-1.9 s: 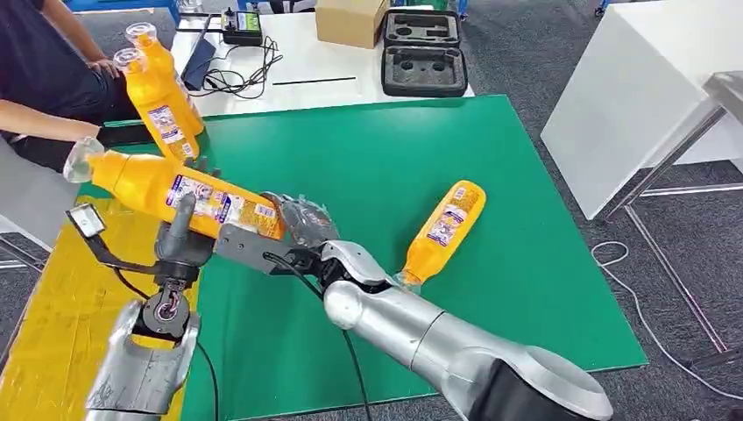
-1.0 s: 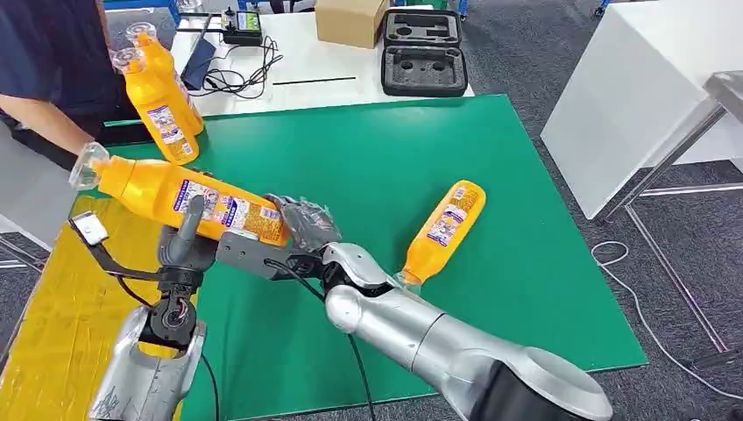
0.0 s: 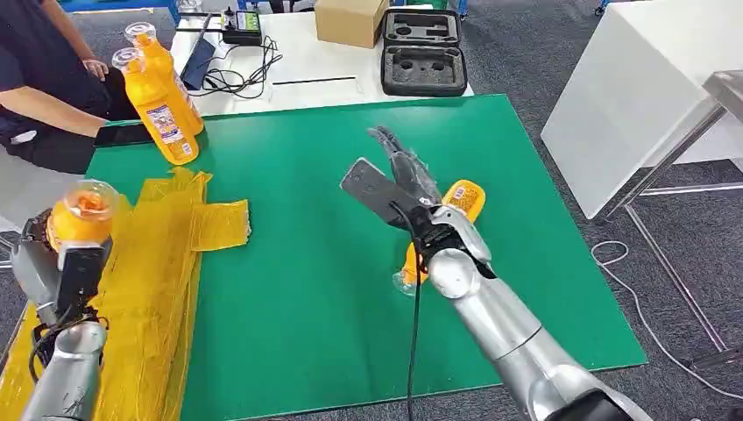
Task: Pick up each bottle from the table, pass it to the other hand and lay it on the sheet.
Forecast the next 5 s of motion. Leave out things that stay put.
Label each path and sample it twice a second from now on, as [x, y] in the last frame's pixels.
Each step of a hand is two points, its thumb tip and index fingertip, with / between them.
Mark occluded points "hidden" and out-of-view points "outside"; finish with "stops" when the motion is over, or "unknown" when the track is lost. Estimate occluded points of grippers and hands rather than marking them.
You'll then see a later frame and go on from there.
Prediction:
orange juice bottle: [79, 221] [115, 263] [148, 276] [161, 272] [179, 269] [208, 265] [238, 262] [256, 254] [262, 247] [240, 243] [176, 221]
left robot hand: [98, 242]/[49, 213] [137, 281]/[117, 242] [169, 297]/[162, 247] [185, 293]/[172, 237] [194, 287]/[172, 229] [202, 281]/[173, 221] [209, 275]/[175, 214] [212, 272]/[174, 209] [210, 271]/[173, 209] [182, 239]/[154, 180] [133, 192]/[118, 138]
right robot hand: [376, 183]/[371, 130] [394, 167]/[386, 118] [394, 156]/[386, 109] [390, 155]/[382, 109] [397, 156]/[386, 111] [407, 156]/[392, 112] [418, 157]/[398, 113] [423, 157]/[401, 114] [423, 157]/[401, 114] [446, 164]/[427, 121] [483, 192]/[469, 142]
human hand on the left: [115, 123]/[123, 134] [111, 130]/[119, 140] [119, 124]/[126, 133] [98, 103]/[116, 111] [83, 106]/[104, 117] [87, 128]/[104, 143] [91, 149]/[103, 170] [94, 158]/[103, 180] [143, 181]/[142, 204] [196, 215]/[185, 237] [139, 198]/[130, 219]
human hand on the right: [87, 66]/[102, 80] [88, 65]/[105, 79] [94, 66]/[114, 80] [105, 68]/[123, 84] [108, 69]/[124, 86] [105, 69]/[122, 85] [103, 68]/[120, 85] stops

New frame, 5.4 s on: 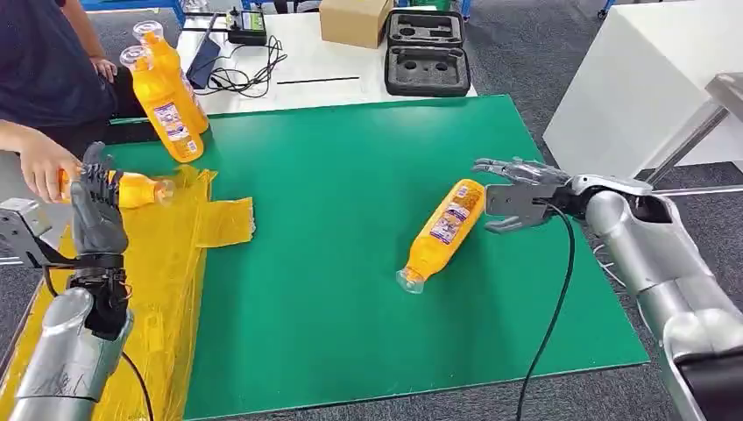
orange juice bottle: [114, 190] [98, 119] [111, 115] stops
orange juice bottle: [443, 234] [443, 234] [443, 234] [443, 234] [443, 234] [443, 234] [443, 234] [448, 235] [454, 232] [460, 229] [462, 226]
left robot hand: [116, 192]/[99, 144] [106, 198]/[84, 147] [106, 195]/[84, 144] [122, 171]/[100, 122] [138, 155]/[117, 106] [159, 141]/[144, 94] [185, 135]/[175, 87] [194, 134]/[185, 86] [194, 136]/[185, 90] [192, 140]/[183, 95] [188, 140]/[178, 96]
right robot hand: [488, 227]/[472, 167] [498, 226]/[467, 169] [503, 229]/[470, 174] [490, 230]/[464, 186] [480, 229]/[460, 189] [462, 243]/[440, 204] [458, 256]/[433, 217] [462, 260]/[438, 222] [463, 259]/[440, 217] [462, 257]/[442, 210] [458, 257]/[439, 210]
human hand on the left: [79, 170]/[65, 198] [101, 148]/[124, 170] [104, 140]/[102, 156] [110, 137]/[111, 153] [113, 136]/[116, 151] [107, 136]/[112, 150] stops

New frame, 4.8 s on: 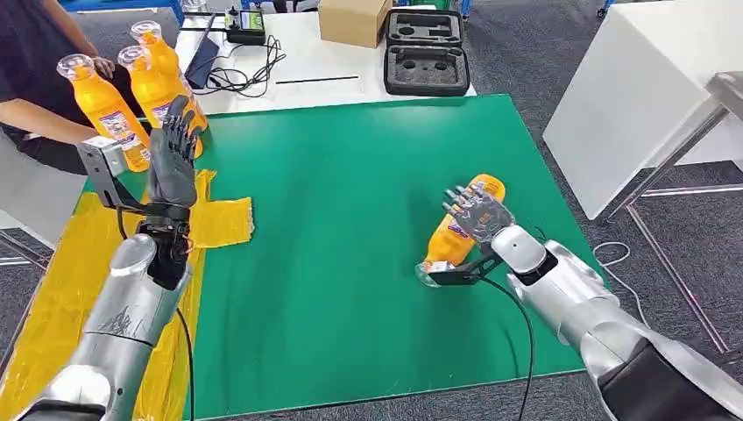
orange juice bottle: [463, 227] [464, 227] [463, 227] [468, 226] [473, 225] [469, 229] [466, 229] [449, 217] stops
orange juice bottle: [171, 81] [171, 81] [171, 81] [171, 81] [171, 81] [171, 81] [171, 81] [171, 81] [171, 81] [177, 78] [253, 78]
left robot hand: [192, 142]/[182, 98] [185, 140]/[174, 94] [186, 141]/[174, 97] [187, 140]/[176, 95] [188, 140]/[177, 93] [203, 140]/[194, 93] [203, 140]/[194, 93] [195, 143]/[186, 97] [191, 151]/[181, 105] [185, 158]/[173, 113] [173, 162]/[157, 115]
right robot hand: [462, 256]/[443, 206] [455, 259]/[434, 215] [450, 262]/[431, 219] [457, 258]/[439, 218] [463, 255]/[447, 218] [459, 252]/[445, 213] [455, 251]/[440, 213] [433, 249]/[418, 209] [427, 201]/[416, 158] [437, 162]/[430, 115] [498, 172]/[495, 123]
human hand on the left: [106, 136]/[111, 150] [106, 136]/[111, 150] [106, 136]/[111, 150] [107, 137]/[112, 151] [108, 137]/[114, 151] [106, 137]/[111, 151] [106, 137]/[111, 151] [106, 137]/[111, 151] [110, 77]/[118, 76] [127, 26]/[138, 14] [224, 42]/[237, 43]

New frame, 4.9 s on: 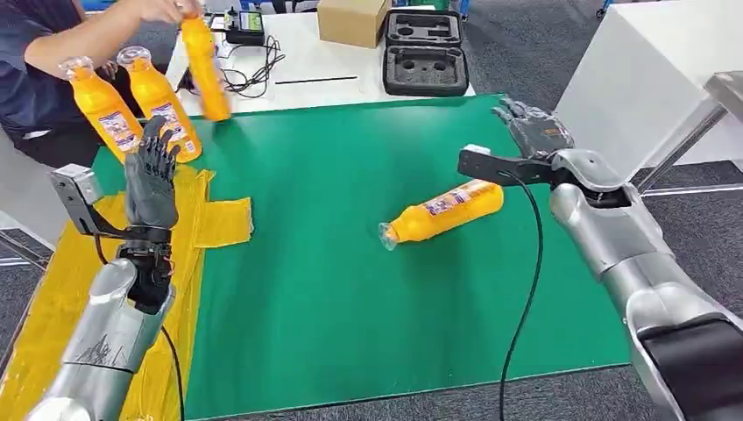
orange juice bottle: [445, 214] [453, 228] [462, 244] [459, 235] [455, 222] [461, 222] [465, 223] [467, 223] [470, 235] [473, 247] [474, 245]
orange juice bottle: [204, 63] [373, 140] [398, 186] [352, 156] [311, 130] [282, 101] [325, 101] [423, 133] [405, 100] [387, 68] [239, 42]
left robot hand: [174, 163]/[159, 116] [171, 158]/[152, 112] [170, 157]/[152, 112] [170, 156]/[151, 110] [177, 143]/[160, 97] [182, 136]/[167, 89] [182, 145]/[167, 98] [180, 159]/[165, 113] [179, 158]/[163, 111] [178, 156]/[162, 110] [176, 167]/[160, 122]
right robot hand: [497, 159]/[493, 109] [505, 204]/[500, 158] [503, 217]/[497, 174] [484, 227]/[477, 185] [477, 240]/[470, 200] [484, 241]/[478, 203] [488, 228]/[483, 188] [489, 209]/[482, 165] [481, 217]/[474, 175] [474, 225]/[467, 184] [464, 221]/[456, 177]
human hand on the left: [182, 19]/[199, 10] [331, 116]/[332, 135] [355, 153]/[350, 174] [311, 119]/[305, 140] [270, 93]/[269, 116] [238, 72]/[244, 97] [279, 78]/[286, 102] [375, 113]/[382, 135] [357, 77]/[361, 98] [338, 41]/[341, 62] outside

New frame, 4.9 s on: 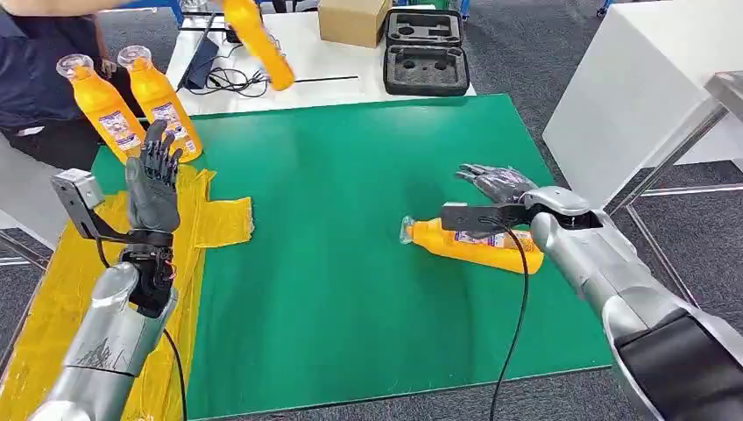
orange juice bottle: [475, 244] [471, 248] [474, 243] [488, 249] [499, 253] [500, 253] [500, 255] [499, 257] [470, 230] [434, 196] [398, 161]
orange juice bottle: [255, 35] [174, 71] [171, 80] stops
left robot hand: [176, 166]/[160, 121] [175, 169]/[159, 124] [175, 169]/[160, 124] [178, 171]/[164, 126] [179, 175]/[164, 131] [169, 189]/[150, 146] [162, 199]/[143, 155] [162, 195]/[144, 151] [178, 194]/[159, 151] [197, 193]/[179, 153] [217, 192]/[198, 154]
right robot hand: [463, 217]/[456, 173] [466, 234]/[457, 191] [468, 263]/[457, 222] [487, 269]/[480, 229] [507, 272]/[502, 231] [524, 261]/[519, 217] [521, 266]/[515, 224] [511, 274]/[505, 232] [486, 256]/[480, 209] [457, 232]/[453, 177] [427, 207]/[425, 146]
human hand on the left: outside [149, 23]/[163, 17] [132, 26]/[153, 20] [119, 89]/[132, 93] [108, 140]/[115, 152] stops

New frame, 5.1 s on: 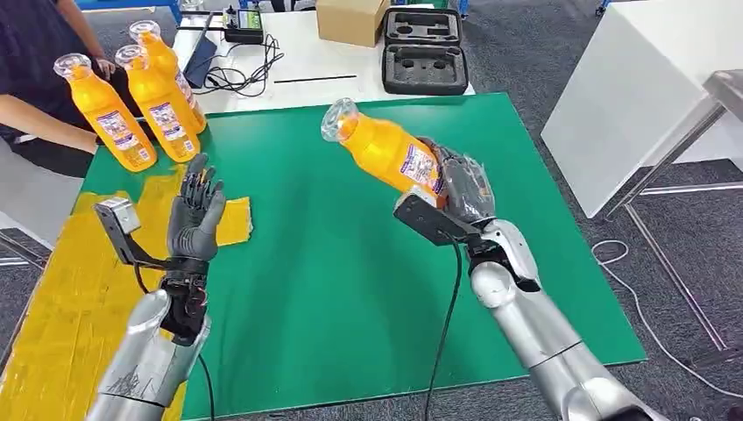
orange juice bottle: [391, 155] [353, 143] [326, 131] [312, 129] [285, 150] [262, 167] [257, 173] [243, 189] [231, 203] [224, 213] [217, 218]
left robot hand: [221, 192]/[202, 155] [253, 201]/[221, 153] [269, 200]/[238, 150] [276, 195]/[249, 142] [277, 181]/[246, 133] [267, 173]/[238, 123] [265, 176]/[233, 126] [255, 189]/[220, 141] [246, 202]/[211, 157] [241, 210]/[214, 174] [239, 213]/[216, 182]
right robot hand: [421, 202]/[419, 140] [383, 189]/[385, 126] [356, 176]/[361, 116] [341, 174]/[347, 114] [313, 193]/[319, 134] [291, 211]/[297, 151] [286, 215]/[291, 154] [272, 228]/[269, 165] [260, 240]/[251, 174] [255, 249]/[244, 180] [257, 254]/[246, 190]

